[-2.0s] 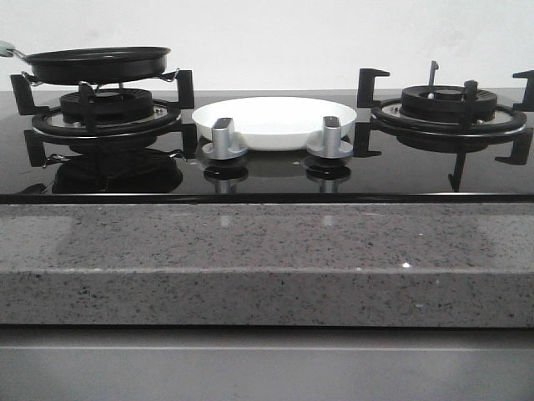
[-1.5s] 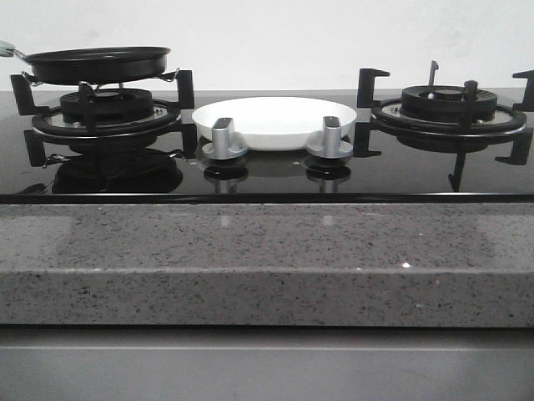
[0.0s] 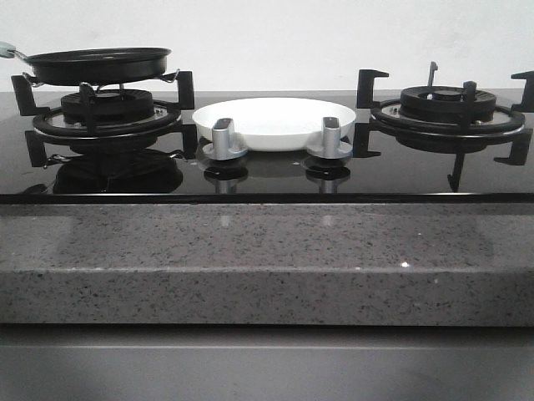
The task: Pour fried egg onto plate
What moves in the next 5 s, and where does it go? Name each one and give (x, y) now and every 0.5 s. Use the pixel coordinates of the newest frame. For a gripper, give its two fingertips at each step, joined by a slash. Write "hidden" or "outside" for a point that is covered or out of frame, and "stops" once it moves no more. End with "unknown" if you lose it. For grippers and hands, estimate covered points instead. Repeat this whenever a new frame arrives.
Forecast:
white plate: (275, 124) (275, 124) (275, 124) (275, 124) (275, 124) (275, 124) (275, 123) (276, 120) (277, 103) (279, 73) (278, 85)
robot's right gripper: outside outside outside (433, 30)/(491, 33) (339, 68)/(381, 68) (329, 82)/(352, 82) (333, 101)/(356, 101) (338, 108)/(341, 108) (339, 66)/(341, 66) (347, 3)/(350, 4) (366, 72)/(369, 73)

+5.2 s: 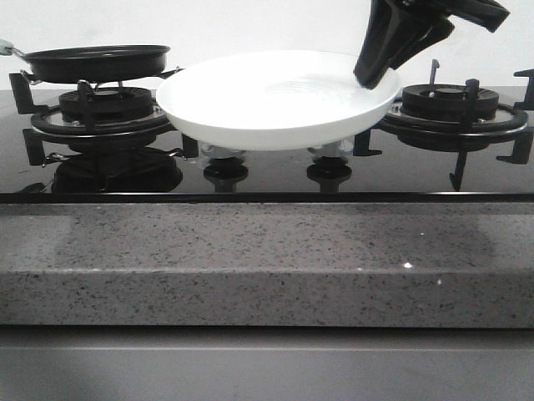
black frying pan: (94, 65) (94, 65) (94, 65) (94, 65) (97, 59) (101, 52) (138, 29) (198, 6) (220, 15) (217, 15) (223, 10)
fried egg: hidden hidden hidden hidden hidden hidden (156, 30) (215, 9) (229, 26) (243, 56) (283, 98)

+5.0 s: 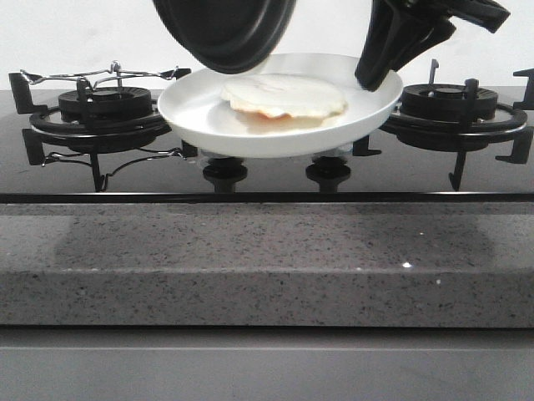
black frying pan: (223, 10) hidden (144, 6) (107, 20) (116, 32) (117, 25) (103, 15) (83, 7) (89, 44) (94, 63) (96, 62)

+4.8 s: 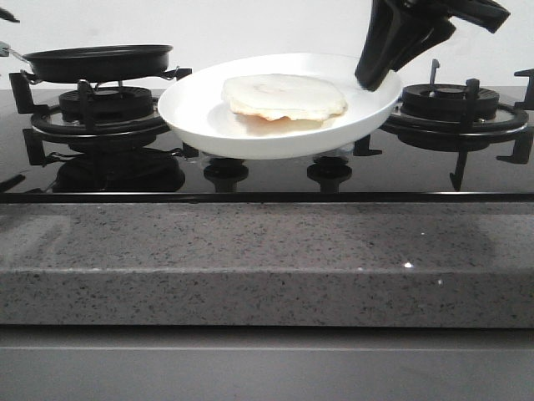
white plate: (279, 106) (279, 106) (279, 106) (279, 106) (280, 98) (285, 55) (279, 103) (276, 123) stops
fried egg: (284, 99) (284, 99) (284, 99) (284, 99) (284, 92) (285, 50) (281, 99) (277, 118) stops
robot's right gripper: (366, 74)/(369, 74) (366, 74)/(369, 74) (366, 74)/(369, 74) (366, 74)/(369, 74) (366, 74)/(369, 74) (361, 45)/(364, 46) (346, 98)/(349, 99) (343, 103)/(354, 107) (387, 60)/(387, 60) (466, 9)/(466, 9) outside

